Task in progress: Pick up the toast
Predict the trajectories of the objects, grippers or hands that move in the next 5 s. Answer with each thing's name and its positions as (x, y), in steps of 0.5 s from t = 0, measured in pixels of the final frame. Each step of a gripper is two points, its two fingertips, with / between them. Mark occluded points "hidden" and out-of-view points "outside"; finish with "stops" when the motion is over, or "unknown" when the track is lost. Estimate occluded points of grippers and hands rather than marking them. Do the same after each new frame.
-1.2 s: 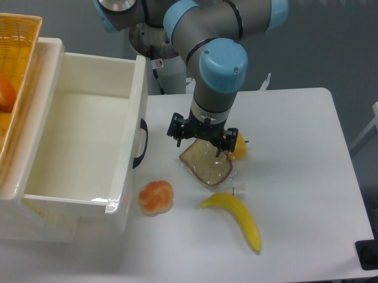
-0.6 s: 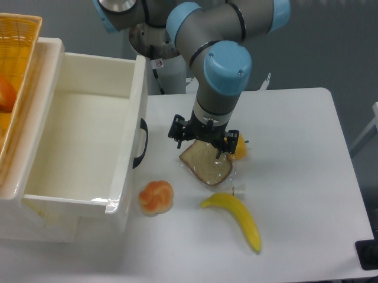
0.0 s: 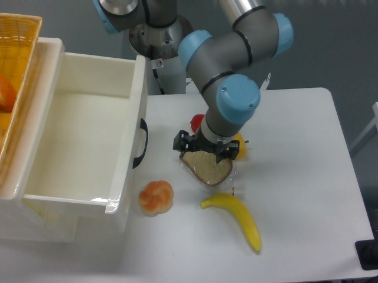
toast slice in clear plastic wrap: (206, 160) (206, 160) (206, 160) (206, 160) (206, 160) (205, 160) (202, 159) (202, 156) (200, 156) stops
gripper: (216, 160)/(184, 153) (232, 160)/(201, 156) (248, 160)/(219, 158) (250, 163)/(222, 161) (245, 164)/(217, 163) (235, 167)/(214, 165) (226, 167)/(222, 167) (222, 159)/(218, 158) (212, 154)/(207, 153) (207, 152)/(202, 151) (211, 149)/(207, 147)

